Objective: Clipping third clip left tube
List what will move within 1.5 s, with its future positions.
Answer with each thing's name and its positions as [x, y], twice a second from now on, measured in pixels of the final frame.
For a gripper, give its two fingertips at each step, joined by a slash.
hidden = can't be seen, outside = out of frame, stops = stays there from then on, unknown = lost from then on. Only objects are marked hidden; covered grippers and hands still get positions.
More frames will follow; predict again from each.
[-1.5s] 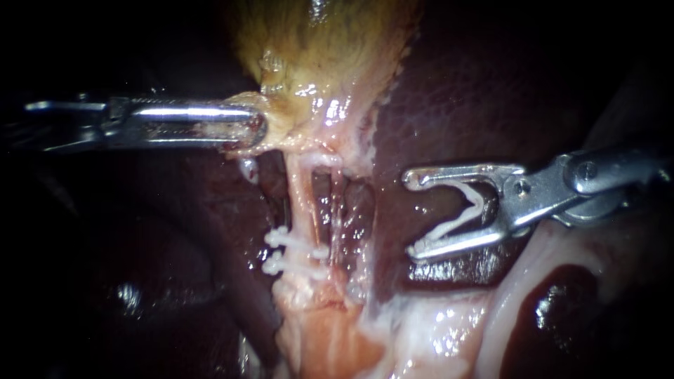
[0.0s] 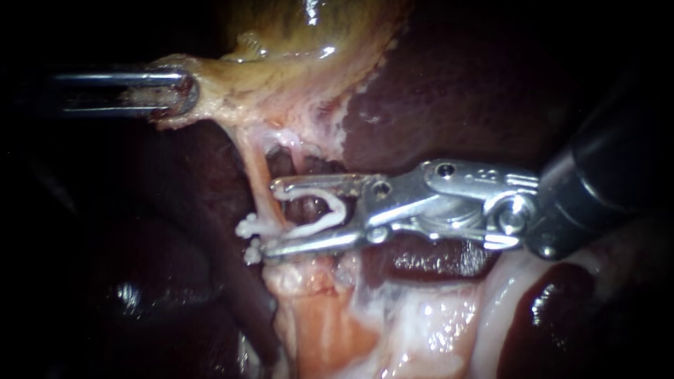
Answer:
white surgical clip: [311, 214] [291, 200] [273, 196] [254, 194]
right gripper: [273, 186]/[261, 254] [260, 171]/[244, 232] [240, 167]/[223, 226] [218, 166]/[200, 225]

